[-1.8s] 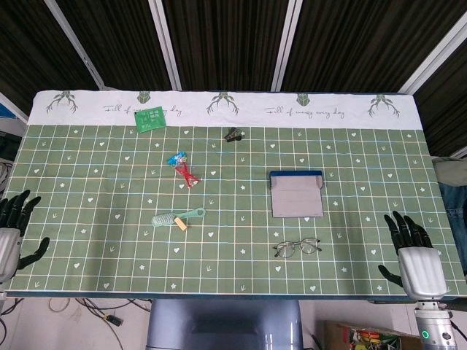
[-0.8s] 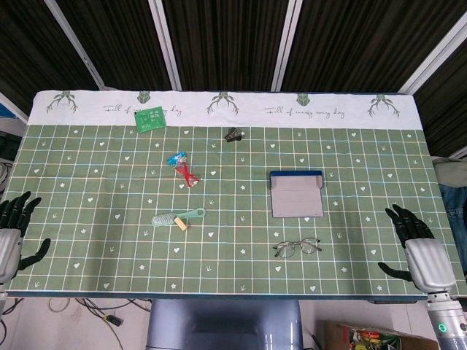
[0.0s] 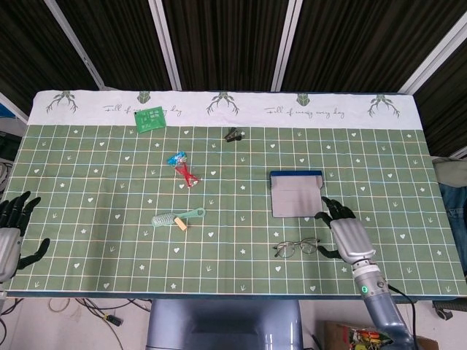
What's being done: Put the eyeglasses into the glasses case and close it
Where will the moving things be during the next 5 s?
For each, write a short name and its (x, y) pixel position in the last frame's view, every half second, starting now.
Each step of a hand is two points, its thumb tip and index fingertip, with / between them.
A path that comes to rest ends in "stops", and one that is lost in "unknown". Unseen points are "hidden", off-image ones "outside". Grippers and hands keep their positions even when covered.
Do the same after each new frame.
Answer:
thin-framed eyeglasses: (298, 248) (298, 248) (298, 248) (298, 248) (298, 248) (297, 247) (296, 246) (294, 246) (293, 237) (295, 215) (299, 200)
right robot hand: (318, 247)/(315, 217) (306, 247)/(304, 229) (301, 249)/(301, 237) (296, 249)/(298, 240) (296, 246)/(297, 241) (296, 245)/(297, 242) (296, 244)/(297, 242) (295, 244)/(296, 241) (294, 237)/(295, 234) (296, 214)/(297, 211) (300, 198)/(301, 195)

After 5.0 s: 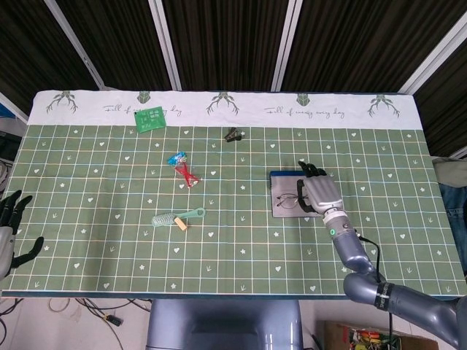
thin-framed eyeglasses: (299, 201) (303, 187) (302, 185) (298, 186) stops
right robot hand: (300, 199)/(301, 196) (303, 186)/(303, 183) (302, 183)/(302, 181) (298, 184)/(299, 182) (296, 183)/(297, 180) (297, 185)/(297, 182) (299, 187)/(296, 179) (300, 204)/(294, 179) (305, 210)/(297, 184) (309, 209)/(299, 189) (308, 207)/(298, 188)

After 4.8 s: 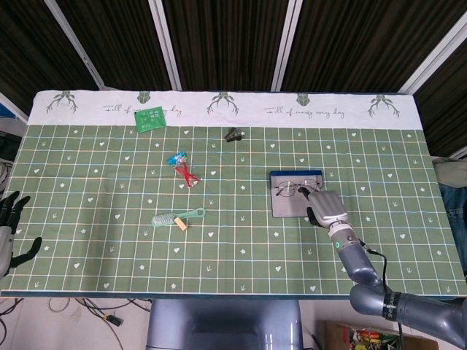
right robot hand: (308, 208)/(298, 190) (307, 206)/(297, 186) (307, 204)/(297, 185) (306, 203)/(296, 183) (307, 201)/(298, 180) (308, 198)/(299, 177) (305, 198)/(297, 175) (303, 216)/(296, 178) (300, 219)/(294, 185) (296, 219)/(290, 188) (297, 219)/(292, 190)

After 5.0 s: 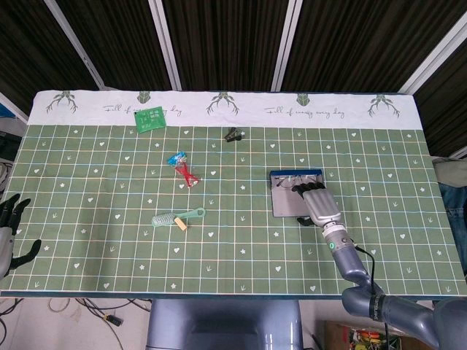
thin-framed eyeglasses: (298, 181) (298, 181) (298, 180) (298, 176) (298, 173) (298, 165) (297, 163) (297, 163) (297, 163) (294, 172) (291, 187)
blue glasses case with grey lining: (297, 193) (297, 193) (297, 192) (297, 187) (297, 181) (296, 172) (296, 167) (296, 166) (296, 166) (292, 174) (290, 189)
right robot hand: (297, 219)/(292, 190) (298, 218)/(293, 191) (298, 216)/(294, 192) (298, 210)/(294, 193) (298, 202)/(295, 185) (298, 192)/(296, 180) (297, 184)/(296, 175) (298, 180)/(298, 176) (297, 182)/(298, 178) (294, 190)/(296, 186) (296, 202)/(296, 199)

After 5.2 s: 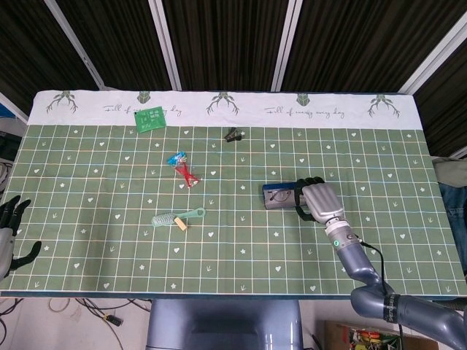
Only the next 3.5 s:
right robot hand: (298, 207)/(298, 204) (293, 204)/(293, 200) (291, 197)/(291, 192) (294, 191)/(293, 184) (296, 189)/(288, 169) (295, 189)/(285, 156) (310, 199)/(306, 156) (333, 213)/(336, 163)

